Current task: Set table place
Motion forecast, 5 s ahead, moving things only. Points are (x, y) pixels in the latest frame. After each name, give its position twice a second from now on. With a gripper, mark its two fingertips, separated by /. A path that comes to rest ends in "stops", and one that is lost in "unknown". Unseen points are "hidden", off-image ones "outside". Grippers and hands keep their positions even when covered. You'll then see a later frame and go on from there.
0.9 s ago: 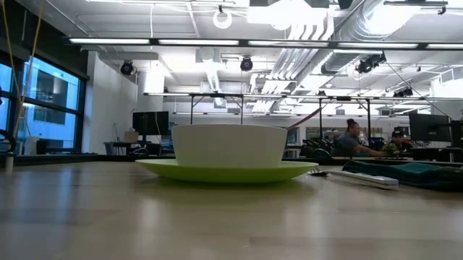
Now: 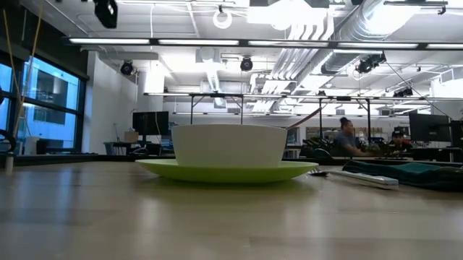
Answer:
robot's left gripper: outside (131, 18)/(131, 18) (123, 42)/(123, 42) (116, 52)/(116, 52) (120, 54)/(120, 54) stops
robot's right gripper: outside outside outside outside outside outside outside (372, 20)/(372, 20) (366, 44)/(366, 44) (366, 62)/(366, 62) (366, 62)/(366, 62)

